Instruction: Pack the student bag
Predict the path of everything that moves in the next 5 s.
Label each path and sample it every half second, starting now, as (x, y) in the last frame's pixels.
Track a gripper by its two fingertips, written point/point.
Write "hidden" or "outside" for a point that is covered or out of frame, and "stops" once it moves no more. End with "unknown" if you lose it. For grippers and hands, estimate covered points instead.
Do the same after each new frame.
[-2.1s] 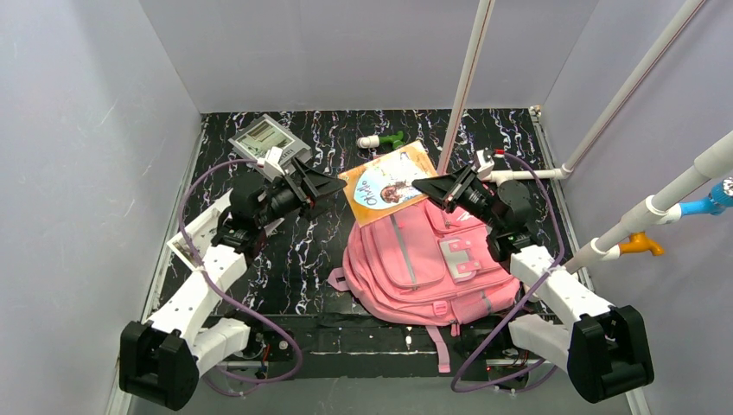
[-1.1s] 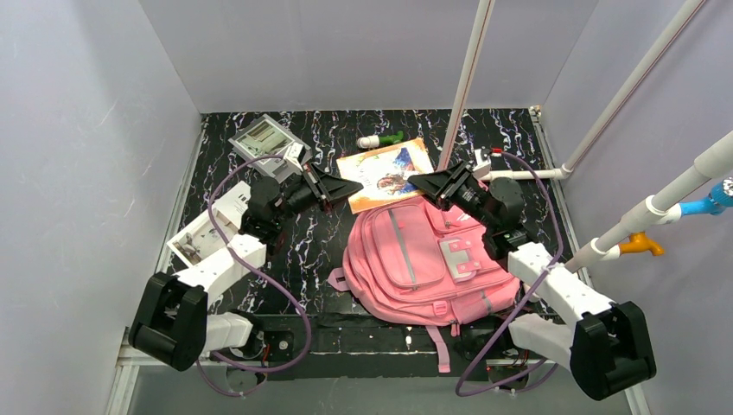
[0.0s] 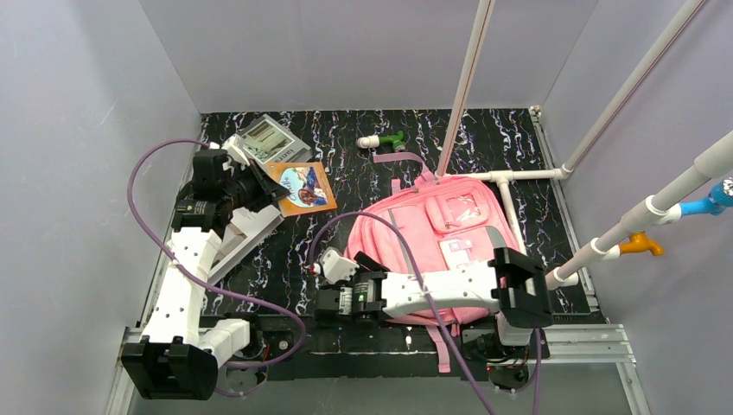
orange picture book: (300, 189) (301, 190) (316, 186) (329, 187) (328, 198) (365, 231) (397, 235) (417, 238) hidden hidden hidden
pink backpack: (429, 252) (429, 252) (429, 252) (424, 247) (421, 245) (417, 244) (417, 244) (418, 245) (422, 247) stops
robot's left gripper: (286, 192)/(288, 191) (287, 193)/(289, 192) (288, 193)/(289, 192) (302, 189)/(303, 188) (308, 193)/(309, 192) (314, 210)/(315, 209) (353, 233)/(354, 231) (395, 236)/(397, 235) (384, 246)/(397, 235) (351, 227)/(367, 215) (360, 238)/(370, 232)
robot's right gripper: (372, 286)/(386, 268) (378, 282)/(393, 261) (385, 281)/(399, 264) (395, 259)/(395, 259) (403, 234)/(403, 233) (407, 226)/(407, 226) (409, 221)/(409, 220) (410, 222)/(410, 222) (409, 225)/(409, 225) (382, 268)/(391, 261) (373, 185)/(395, 182)

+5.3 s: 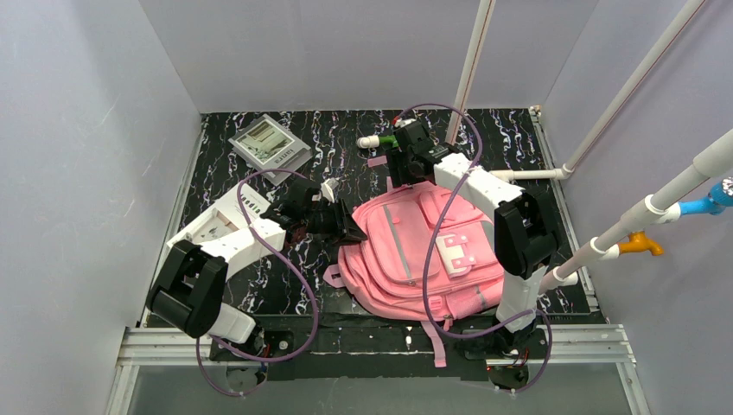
robot's left gripper: (361, 241)/(367, 238) (361, 241)/(367, 238) (359, 241)/(367, 237) (347, 243)/(358, 237) (347, 246)/(357, 240) (338, 249)/(349, 242) (331, 253)/(346, 244) (343, 250)/(350, 244) (349, 244)/(350, 244) (347, 246)/(348, 245) (342, 250)/(343, 249)
robot's right gripper: (398, 182)/(420, 176) (403, 181)/(410, 180) (406, 180)/(410, 179) (406, 177)/(411, 177) (402, 179)/(408, 179) (401, 178)/(408, 177) (403, 182)/(405, 182) (394, 183)/(395, 183) (358, 197)/(359, 197) (342, 218)/(342, 218) (337, 224)/(337, 223)

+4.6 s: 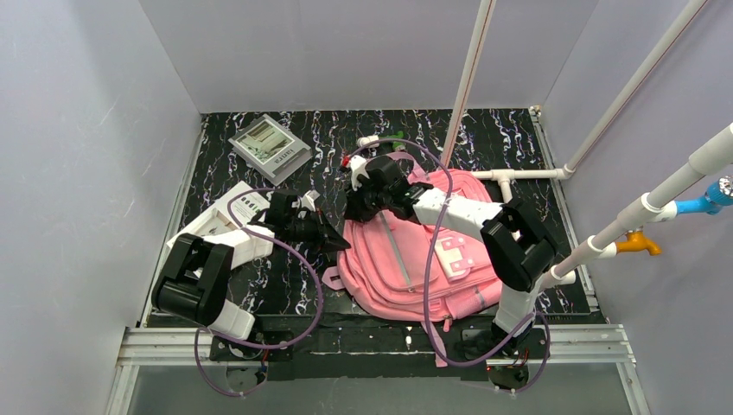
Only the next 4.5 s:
pink backpack: (421, 248) (419, 247) (413, 245) (420, 256) (423, 260) (421, 257) (419, 251) (416, 246) (412, 242) (408, 238)
robot's left gripper: (348, 245)/(349, 244) (343, 250)/(343, 249) (337, 240)/(337, 239) (331, 251)/(338, 243) (339, 212)/(352, 202) (371, 226)/(376, 224) (376, 212)/(377, 212) (366, 196)/(367, 196) (363, 194)/(364, 193) (330, 197)/(345, 190)
robot's right gripper: (344, 216)/(344, 216) (338, 226)/(338, 225) (328, 216)/(329, 215) (340, 241)/(340, 240) (342, 251)/(342, 251) (341, 245)/(341, 244) (332, 248)/(332, 247) (362, 301)/(362, 300) (390, 288)/(390, 287) (380, 290)/(380, 290)

